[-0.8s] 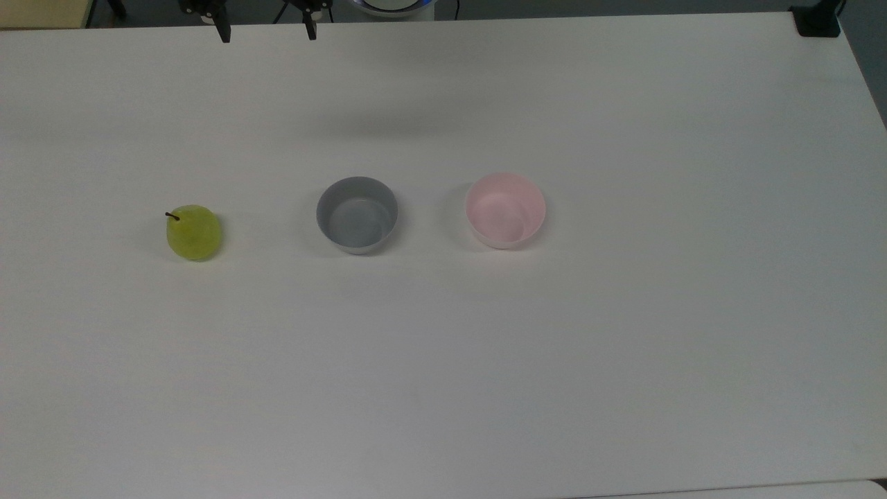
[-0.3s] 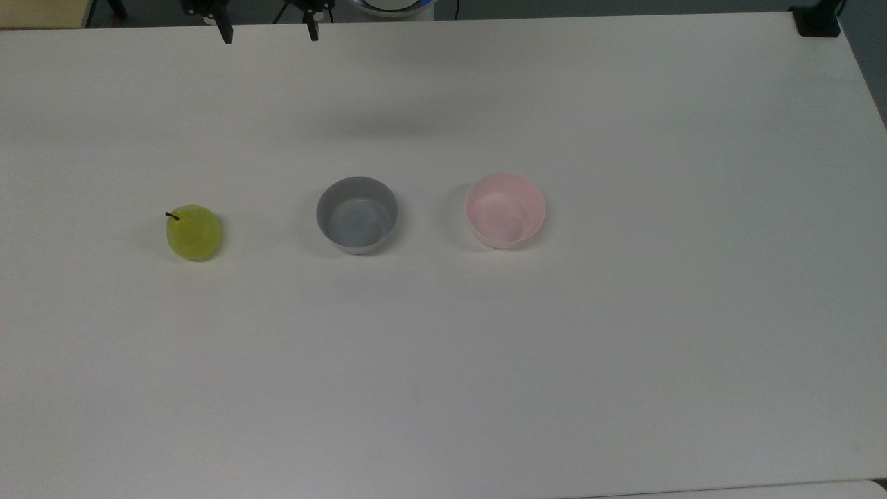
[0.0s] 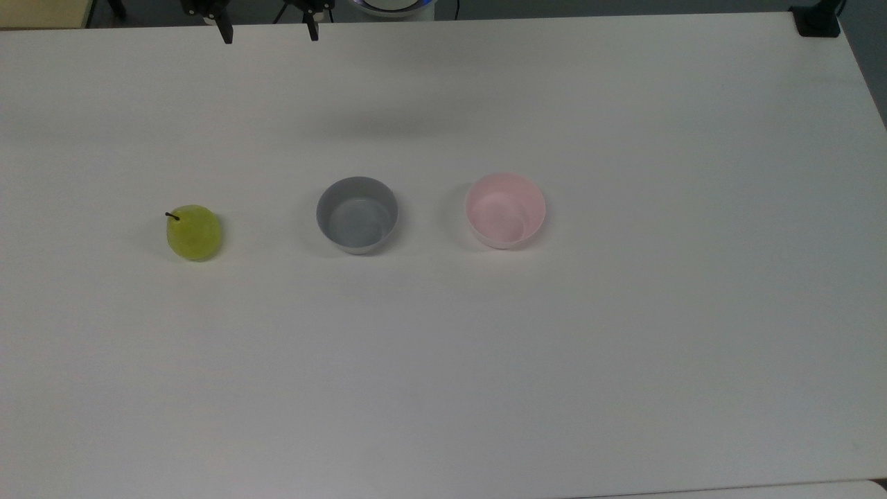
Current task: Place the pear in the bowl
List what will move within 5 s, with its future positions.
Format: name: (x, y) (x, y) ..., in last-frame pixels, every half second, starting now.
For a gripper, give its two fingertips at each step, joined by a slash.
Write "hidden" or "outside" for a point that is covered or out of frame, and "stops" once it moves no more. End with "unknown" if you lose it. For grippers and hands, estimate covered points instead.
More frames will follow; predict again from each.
green pear: (194, 233) (194, 233) (194, 233) (194, 233) (194, 233) (194, 234) (191, 229) (192, 184) (232, 112) (326, 85) (436, 121)
black robot gripper: (229, 43)/(315, 40) (206, 47)/(292, 29) (154, 92)/(238, 85) (123, 145)/(204, 147) (135, 200)/(209, 205) (149, 225)/(212, 230) (160, 229)/(208, 233) (161, 186)/(212, 189) (198, 114)/(255, 115) (293, 89)/(351, 87) (408, 127)/(461, 121)

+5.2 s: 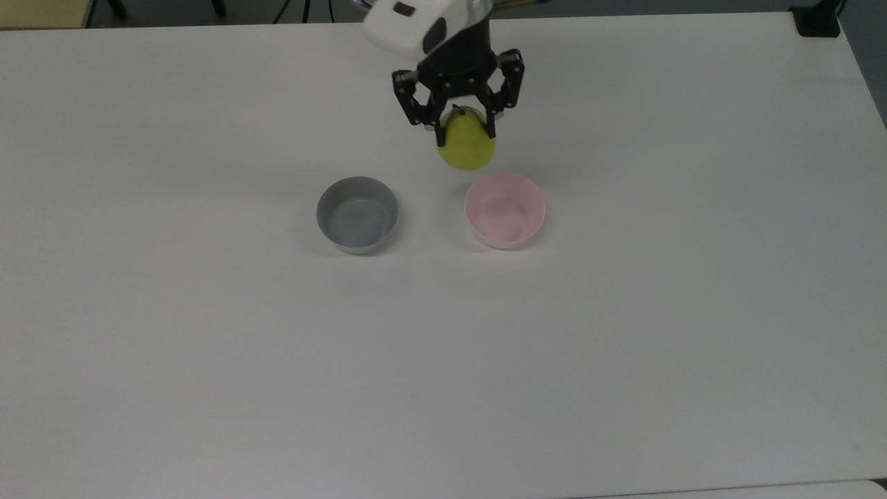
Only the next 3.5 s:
green pear: (467, 139) (495, 172) (509, 207) (504, 213) stops
black robot gripper: (441, 144)/(492, 137) (473, 178)/(520, 171) (488, 211)/(532, 204) (482, 216)/(532, 209) (471, 200)/(537, 191) (415, 115)/(491, 111) (341, 36)/(422, 38) (304, 17)/(385, 18)

